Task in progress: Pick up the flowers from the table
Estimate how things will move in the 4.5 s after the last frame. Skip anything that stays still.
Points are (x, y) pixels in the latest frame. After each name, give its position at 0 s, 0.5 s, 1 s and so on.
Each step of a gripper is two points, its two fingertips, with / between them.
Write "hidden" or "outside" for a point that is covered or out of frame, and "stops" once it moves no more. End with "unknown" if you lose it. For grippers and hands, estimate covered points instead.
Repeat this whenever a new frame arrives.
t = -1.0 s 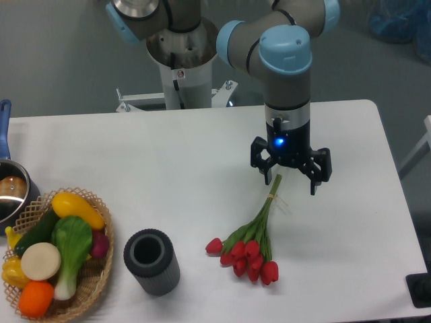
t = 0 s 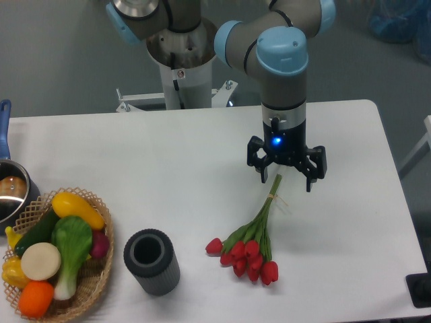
gripper: (307, 188)/(266, 180) (303, 194)/(264, 185) (296, 201)/(262, 187) (291, 205)/(259, 191) (288, 207)/(255, 193) (285, 211)/(253, 197) (283, 212)/(251, 198) (276, 214)/(253, 202) (270, 211)/(261, 207) (278, 212)/(272, 210)

